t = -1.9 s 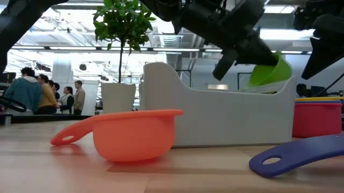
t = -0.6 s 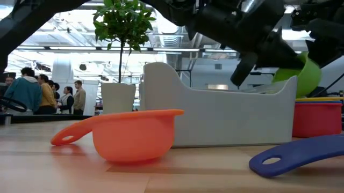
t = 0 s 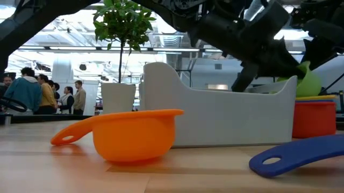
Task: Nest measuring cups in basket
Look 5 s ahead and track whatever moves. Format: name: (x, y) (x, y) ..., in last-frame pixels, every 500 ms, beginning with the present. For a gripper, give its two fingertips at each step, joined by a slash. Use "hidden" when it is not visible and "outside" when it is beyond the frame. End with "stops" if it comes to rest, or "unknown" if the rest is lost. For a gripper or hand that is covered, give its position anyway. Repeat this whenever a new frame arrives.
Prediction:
green measuring cup: (299, 85) (295, 82) (299, 85) (309, 92) (309, 92) (309, 92) (310, 92) (310, 103) stops
robot's left gripper: (308, 73)/(308, 74) (306, 72)/(305, 73) (305, 68)/(303, 76) (292, 70)/(288, 79) (219, 69)/(215, 73) (148, 65)/(145, 66) (115, 69)/(115, 69) (122, 64)/(122, 64) (117, 65)/(117, 65) stops
robot's right gripper: (294, 76)/(295, 76) (295, 76)/(295, 76) (296, 76)/(296, 76) (297, 76)/(297, 76) (300, 73)/(301, 73) (294, 71)/(294, 71) (306, 79)/(306, 79) (312, 92)/(311, 93) (319, 97)/(319, 98) (289, 74)/(289, 75) (275, 81)/(275, 81)

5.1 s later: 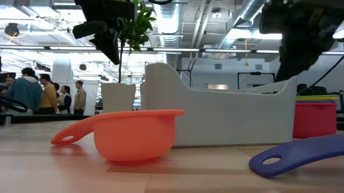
green measuring cup: (311, 105) (311, 105) (311, 105) (310, 105) (310, 105) (310, 105) (310, 105) (298, 105) (287, 105) hidden hidden
red measuring cup: (312, 120) (312, 120) (312, 120) (312, 120) (312, 120) (312, 120) (312, 120) (300, 119) (287, 119) hidden hidden
yellow measuring cup: (312, 109) (312, 109) (311, 109) (310, 109) (310, 109) (310, 109) (310, 109) (299, 109) (287, 109) hidden hidden
light blue measuring cup: (312, 114) (312, 114) (312, 114) (312, 114) (312, 114) (312, 114) (312, 114) (299, 114) (287, 114) hidden hidden
gray plastic basket: (218, 111) (217, 111) (213, 111) stops
robot's left gripper: (118, 65)/(118, 65) (118, 65)/(118, 65) (118, 65)/(118, 65) (127, 62)/(127, 62) (170, 53)/(170, 53) (200, 83)/(200, 83) (188, 89)/(188, 89) (184, 91)/(184, 91) (183, 91)/(183, 91) (183, 91)/(183, 91) (168, 99)/(168, 99)
robot's right gripper: (275, 86)/(275, 86) (261, 100)/(261, 100) (248, 110)/(249, 110) (247, 93)/(247, 92) (314, 58)/(315, 58) outside outside outside (320, 132)/(320, 132) (275, 123)/(275, 123) (281, 117)/(281, 117)

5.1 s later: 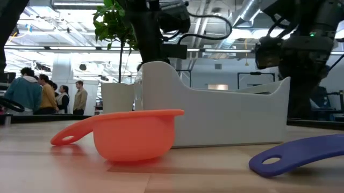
gray plastic basket: (211, 110) (211, 110) (201, 111) (186, 111) (170, 112) stops
robot's left gripper: (166, 100)/(166, 100) (178, 67)/(178, 67) (177, 87)/(177, 87) (152, 104)/(152, 104) (157, 102)/(157, 102) (188, 69)/(188, 69) (202, 85)/(202, 85) (203, 97)/(203, 97) (208, 111)/(208, 111) (213, 112)/(213, 112) (218, 109)/(218, 109)
robot's right gripper: (283, 116)/(283, 117) (270, 111)/(270, 111) (267, 102)/(267, 102) (264, 121)/(264, 122) (263, 108)/(263, 109) (287, 98)/(287, 97) (296, 88)/(297, 88) (278, 104)/(279, 104) (266, 109)/(266, 109) (256, 107)/(256, 107) (253, 113)/(253, 114)

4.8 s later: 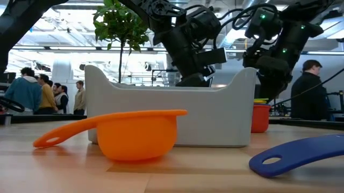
robot's left gripper: (216, 110)/(216, 110) (222, 106)/(222, 106) (223, 103)/(223, 103) (177, 99)/(177, 99) (116, 83)/(116, 83) (18, 75)/(18, 75) outside outside outside outside outside
robot's right gripper: (256, 108)/(256, 108) (249, 119)/(249, 119) (246, 116)/(246, 117) (265, 107)/(266, 107) (280, 98)/(280, 98) (282, 100)/(283, 100) (282, 100)/(282, 100) (279, 99)/(279, 99) stops

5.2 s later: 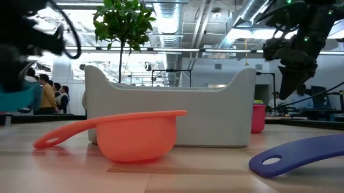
teal measuring cup: (11, 99) (105, 66) (182, 62) (213, 75) (228, 75) (236, 80) (239, 93) (241, 99) (242, 101) (243, 103) (244, 105)
robot's left gripper: (15, 99)/(15, 99) (114, 67)/(114, 67) (184, 61)/(184, 61) (217, 73)/(217, 73) (237, 73)/(237, 73) (245, 82)/(245, 82) (247, 90)/(247, 90) (249, 86)/(247, 89) (239, 80)/(237, 84) (217, 83)/(217, 83) (217, 86)/(217, 86)
robot's right gripper: (279, 99)/(280, 99) (285, 101)/(286, 101) (291, 102)/(291, 102) (323, 106)/(323, 106) outside outside outside outside outside (332, 101)/(332, 101) (309, 104)/(309, 104)

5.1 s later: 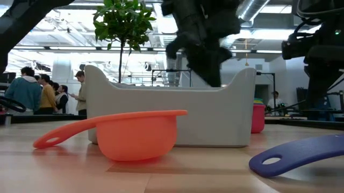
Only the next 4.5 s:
robot's left gripper: (218, 91)/(218, 91) (213, 105)/(213, 105) (215, 104)/(215, 104) (211, 105)/(211, 105) (217, 116)/(217, 116) (210, 109)/(210, 109) (172, 63)/(172, 63) (99, 22)/(99, 22) (32, 68)/(32, 68) (95, 16)/(95, 16)
robot's right gripper: (309, 104)/(309, 104) (312, 104)/(312, 104) (311, 104)/(311, 104) (312, 104)/(312, 104) (316, 104)/(316, 104) (320, 104)/(320, 104) (323, 100)/(323, 100) outside outside outside

